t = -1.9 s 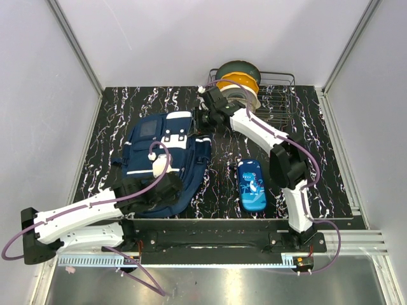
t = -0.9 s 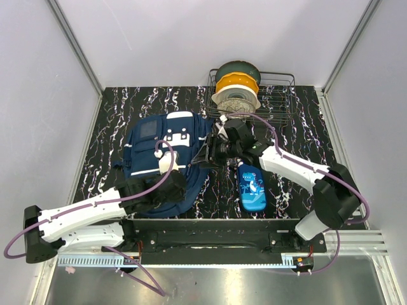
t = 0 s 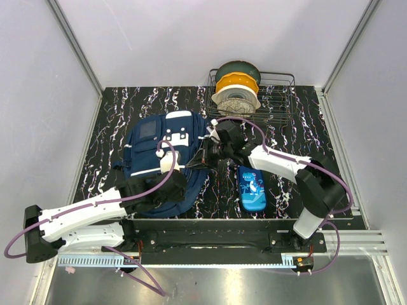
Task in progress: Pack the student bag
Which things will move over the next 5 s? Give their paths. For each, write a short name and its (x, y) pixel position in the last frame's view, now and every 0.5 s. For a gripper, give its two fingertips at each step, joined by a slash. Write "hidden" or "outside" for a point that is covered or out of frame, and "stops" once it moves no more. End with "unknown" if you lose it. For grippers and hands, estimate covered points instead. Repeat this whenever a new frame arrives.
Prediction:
navy blue backpack: (166, 163) (171, 161) (177, 159) (181, 158) (183, 160) (185, 161) stops
left gripper: (183, 189)/(181, 193) (176, 189)/(174, 192) (169, 188)/(167, 191) (166, 186)/(163, 189) (164, 184)/(161, 187) (162, 182)/(160, 186) (168, 175)/(162, 187) (187, 173)/(178, 193) (199, 171)/(190, 190) (194, 163)/(190, 173) (193, 163)/(190, 168)
right gripper: (186, 166)/(189, 165) (195, 158)/(198, 156) (203, 150)/(205, 148) (206, 146)/(209, 144) (207, 143)/(210, 142) (209, 141)/(211, 139) (209, 141)/(211, 140) (208, 142)/(211, 140) (208, 142)/(211, 140) (209, 144)/(211, 142) (209, 146)/(212, 144)

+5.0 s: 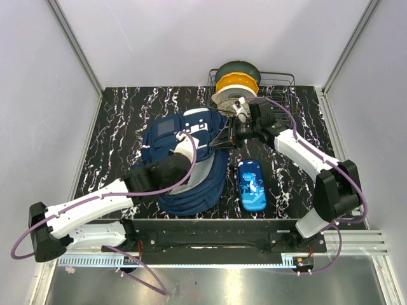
blue dinosaur pencil case: (251, 185) (251, 185) (251, 185) (243, 182) (235, 176) (228, 172) (233, 172) (244, 169) (226, 172) (204, 165) (188, 159)
left gripper: (193, 163)/(190, 167) (183, 158)/(180, 161) (182, 157)/(179, 161) (182, 158)/(180, 162) (181, 158)/(179, 162) (181, 157)/(178, 161) (182, 157)/(179, 161) (181, 156)/(178, 160) (179, 156)/(177, 160) (183, 157)/(180, 160) (185, 157)/(183, 161)
right gripper: (209, 146)/(212, 144) (233, 147)/(244, 128) (256, 181)/(262, 164) (243, 179)/(252, 164) (234, 171)/(244, 158) (228, 171)/(236, 163) (237, 173)/(240, 168) (246, 173)/(249, 169) (230, 173)/(233, 170) (210, 164)/(213, 161) (197, 157)/(199, 154)

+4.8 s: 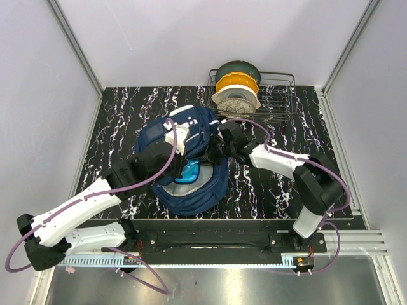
navy blue backpack: (183, 161) (181, 161) (181, 161) (180, 161) (179, 161) (172, 152) (168, 147) stops
left gripper: (185, 157)/(182, 161) (186, 158)/(183, 161) (182, 145)/(184, 169) (161, 153)/(169, 180) (158, 168)/(170, 194) (158, 167)/(171, 193) (154, 166)/(168, 190) (157, 169)/(162, 188) (165, 172)/(160, 185) (165, 172)/(160, 181) (163, 172)/(159, 181)
right gripper: (198, 159)/(200, 156) (195, 155)/(197, 152) (213, 161)/(221, 141) (213, 165)/(225, 150) (212, 172)/(218, 166) (209, 157)/(213, 152) (210, 151)/(216, 140) (215, 156)/(226, 138) (212, 165)/(225, 145) (200, 178)/(212, 156) (182, 184)/(191, 165)

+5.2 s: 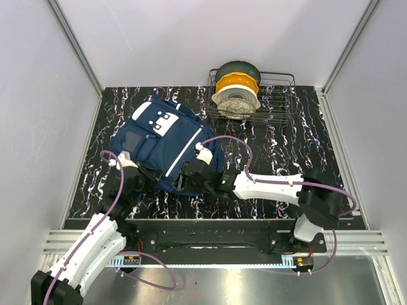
right gripper: (174, 186)/(182, 169) (166, 198)/(170, 184) (162, 192)/(165, 184) (167, 193)/(170, 187) (185, 190)/(188, 185) (204, 183)/(206, 177) (200, 186)/(208, 172) (188, 190)/(198, 172) (180, 192)/(189, 177) (185, 192)/(189, 184) (190, 189)/(193, 185)

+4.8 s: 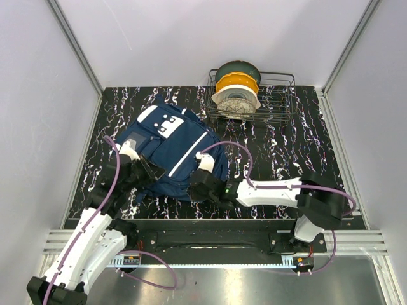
left gripper: (165, 170)/(158, 179) (166, 169)/(159, 178) (170, 165)/(159, 176) (173, 173)/(159, 186) (172, 176)/(160, 189) (166, 171)/(158, 181) (158, 171)/(151, 178) (152, 170)/(144, 176) (150, 167)/(137, 177) (154, 170)/(138, 185) (161, 175)/(146, 189)
right gripper: (188, 191)/(190, 186) (195, 187)/(198, 183) (199, 183)/(202, 180) (200, 182)/(202, 179) (200, 182)/(202, 179) (201, 184)/(203, 180) (206, 181)/(208, 177) (211, 175)/(213, 171) (211, 175)/(213, 171) (210, 177)/(212, 173) (207, 179)/(209, 174)

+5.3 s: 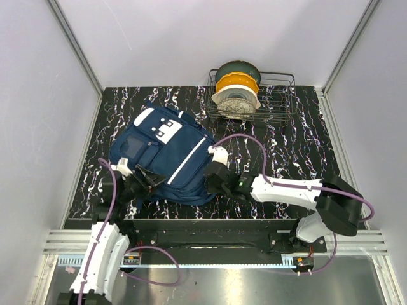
navy blue backpack: (165, 155) (170, 159) (168, 161) (169, 163) (170, 164) (177, 163) (190, 161) (194, 160) (194, 160) (194, 156) (186, 156)
left gripper: (165, 178)/(151, 190) (163, 177)/(153, 184) (154, 174)/(142, 181) (152, 174)/(139, 185) (152, 175)/(139, 187) (154, 168)/(144, 173) (159, 156)/(149, 163) (160, 165)/(145, 180) (169, 179)/(155, 188) (163, 172)/(153, 179) (152, 173)/(142, 179)
right gripper: (204, 180)/(206, 175) (202, 192)/(205, 188) (216, 175)/(218, 171) (222, 171)/(224, 167) (221, 177)/(223, 173) (215, 189)/(218, 185) (211, 197)/(213, 193) (206, 192)/(208, 188) (202, 190)/(204, 184) (212, 185)/(215, 181) (223, 175)/(226, 171)

